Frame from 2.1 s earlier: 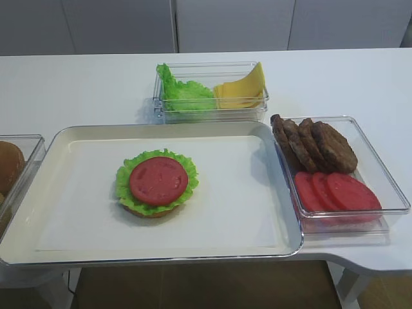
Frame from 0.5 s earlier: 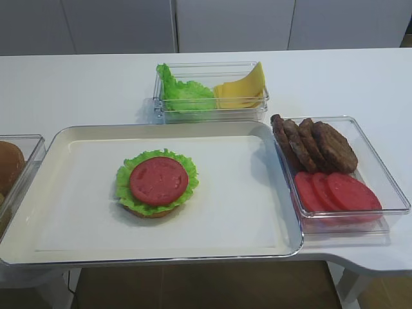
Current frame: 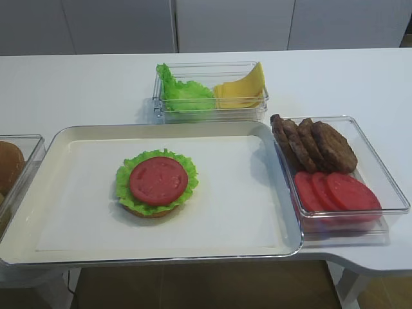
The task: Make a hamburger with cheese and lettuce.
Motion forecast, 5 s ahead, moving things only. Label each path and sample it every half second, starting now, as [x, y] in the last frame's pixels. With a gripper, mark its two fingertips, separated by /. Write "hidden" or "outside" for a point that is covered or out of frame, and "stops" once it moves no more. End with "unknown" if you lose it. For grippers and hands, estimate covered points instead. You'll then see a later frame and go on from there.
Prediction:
robot's right gripper: outside outside outside [288, 36]/[319, 35] [246, 96]/[273, 90] [258, 114]/[283, 107] [259, 123]/[282, 116] [261, 125]/[284, 118] [267, 124]/[281, 119] [272, 122]/[277, 120] [273, 121]/[277, 120]

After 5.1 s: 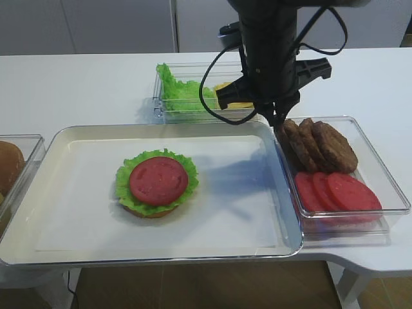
robot's right gripper: [273, 120]/[277, 119] [277, 110]/[278, 109] [266, 117]/[285, 111] [268, 122]/[285, 117] [271, 121]/[281, 118] [274, 120]/[278, 118] [276, 117]/[277, 116] [273, 112]/[277, 111] [264, 123]/[287, 116] [270, 121]/[289, 114] [277, 118]/[284, 116]

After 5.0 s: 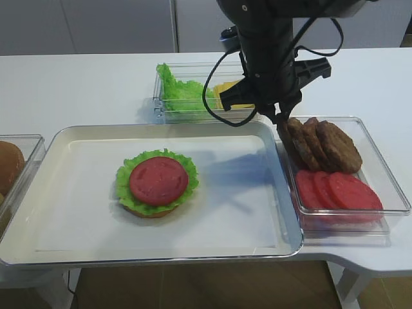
brown meat patty: [289, 141] [289, 141] [290, 131] [292, 119] [298, 101] [294, 97] [264, 106] [228, 119] [198, 130] [173, 141] [169, 149]
robot's right gripper: [277, 118]/[283, 116] [277, 118]/[283, 116] [278, 111]/[283, 109] [281, 92]/[287, 90] [287, 71]/[293, 70] [290, 60]/[297, 59] [242, 74]/[249, 71] [208, 86]/[215, 83] [155, 91]/[161, 88] [153, 119]/[158, 115] [145, 127]/[151, 123]

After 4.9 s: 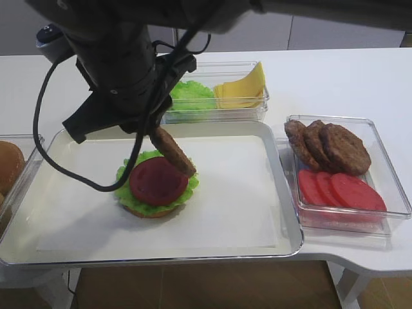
brown meat patty: [169, 149] [169, 148] [168, 154] [160, 153] [162, 148] [162, 156] [165, 155] [166, 148] [166, 152] [165, 156] [165, 159]
robot's right gripper: [147, 127]/[152, 123] [144, 127]/[149, 123] [145, 132]/[150, 128] [131, 133]/[136, 128] [133, 128]/[138, 124] [133, 137]/[137, 133] [135, 138]/[139, 133] [137, 130]/[141, 125] [136, 135]/[140, 130] [133, 140]/[138, 135] [132, 144]/[137, 139]

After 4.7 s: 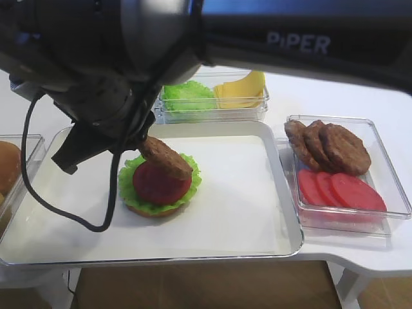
brown meat patty: [164, 158] [165, 161] [163, 166] [158, 175] [155, 182] stops
robot's right gripper: [133, 141]/[138, 137] [131, 145]/[137, 139] [129, 151]/[135, 146] [126, 155]/[135, 146] [125, 156]/[136, 145] [154, 135]/[176, 118] [246, 77]/[269, 70] [349, 46]/[375, 46] outside outside outside

